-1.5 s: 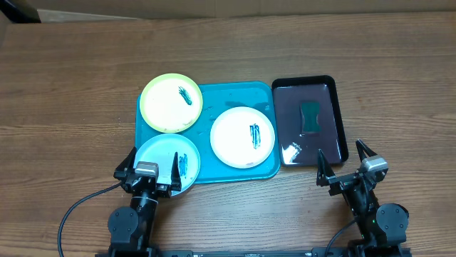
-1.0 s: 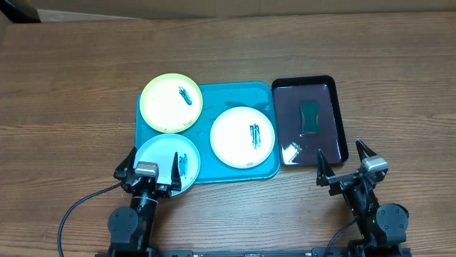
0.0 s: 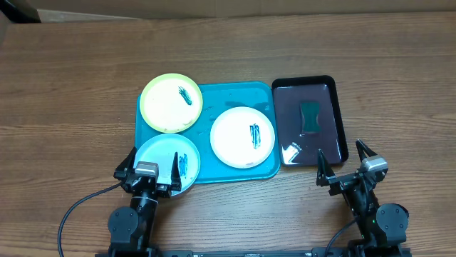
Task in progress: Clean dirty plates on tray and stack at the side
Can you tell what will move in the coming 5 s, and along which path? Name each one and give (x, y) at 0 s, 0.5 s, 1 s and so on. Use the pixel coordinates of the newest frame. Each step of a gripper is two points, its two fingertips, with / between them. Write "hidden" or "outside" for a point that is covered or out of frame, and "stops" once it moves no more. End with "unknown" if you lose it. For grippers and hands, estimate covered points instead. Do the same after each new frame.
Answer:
robot's left gripper: (137, 148)/(175, 153) (137, 148)/(175, 153) (137, 148)/(175, 153) (137, 148)/(175, 153) (137, 148)/(175, 153) (137, 148)/(175, 153) (138, 149)/(176, 153) (147, 151)/(183, 157) (150, 153)/(187, 159) (181, 136)/(210, 129) (197, 133)/(224, 126)

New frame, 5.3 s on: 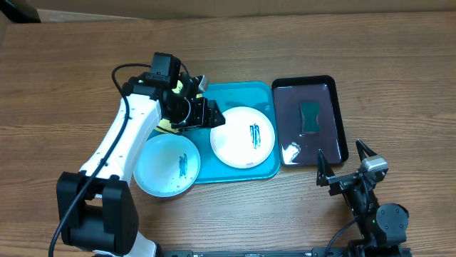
robot's left gripper: (207, 124)/(224, 122) (217, 126)/(218, 126) (206, 127)/(216, 127) (208, 131)/(215, 130) (209, 133)/(215, 132) (205, 134)/(219, 133) (206, 134)/(218, 133) (207, 134)/(216, 133) (208, 133)/(216, 133) stops

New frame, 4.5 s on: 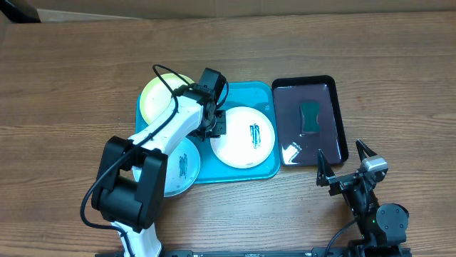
green sponge: (310, 118) (310, 118) (310, 118) (310, 118) (310, 118) (310, 118) (310, 118) (311, 119) (313, 125) (314, 129) (313, 130)
robot's right gripper: (319, 151)/(356, 142) (319, 151)/(356, 142) (319, 152)/(354, 142) (344, 119)/(389, 116) (323, 96)/(351, 96) (306, 110)/(332, 112) (307, 116)/(332, 117) (302, 125)/(323, 126) (302, 136)/(327, 137) (300, 126)/(323, 127) (300, 130)/(324, 132)

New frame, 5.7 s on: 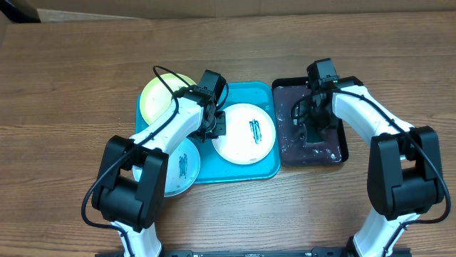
robot's right gripper: (299, 121)/(321, 123) (297, 120)/(325, 123) (305, 124)/(324, 125) (306, 129)/(321, 130) (315, 130)/(316, 130) (317, 123)/(318, 123) (310, 132)/(311, 132) (310, 136)/(310, 136) (312, 131)/(312, 131) (310, 130)/(310, 130) (311, 123)/(311, 123)

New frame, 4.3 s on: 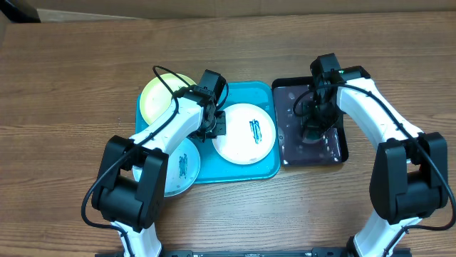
green sponge: (313, 126) (313, 126) (313, 126) (313, 126) (284, 106) (249, 119) (251, 122) (254, 123) (257, 125) stops
robot's right gripper: (311, 129)/(312, 129) (311, 125)/(311, 125) (309, 124)/(309, 124) (311, 126)/(311, 126) (280, 107)/(280, 107) (254, 116)/(255, 116) (258, 120)/(258, 120) (262, 117)/(262, 117) (262, 124)/(262, 124) stops

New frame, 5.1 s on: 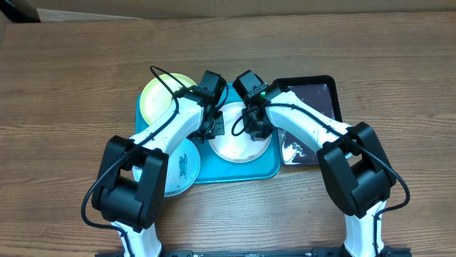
green sponge: (256, 126) (252, 126) (248, 126) (245, 125) (245, 122) (244, 119) (236, 132) (237, 140) (242, 128) (235, 116) (230, 124)
robot's right gripper: (261, 126)/(262, 126) (258, 127)/(259, 127) (250, 128)/(250, 128) (240, 130)/(240, 130) (230, 141)/(230, 141) (247, 122)/(247, 122) (233, 136)/(233, 136) (237, 145)/(237, 145) (246, 129)/(246, 129) (234, 118)/(234, 118) (227, 128)/(227, 128)

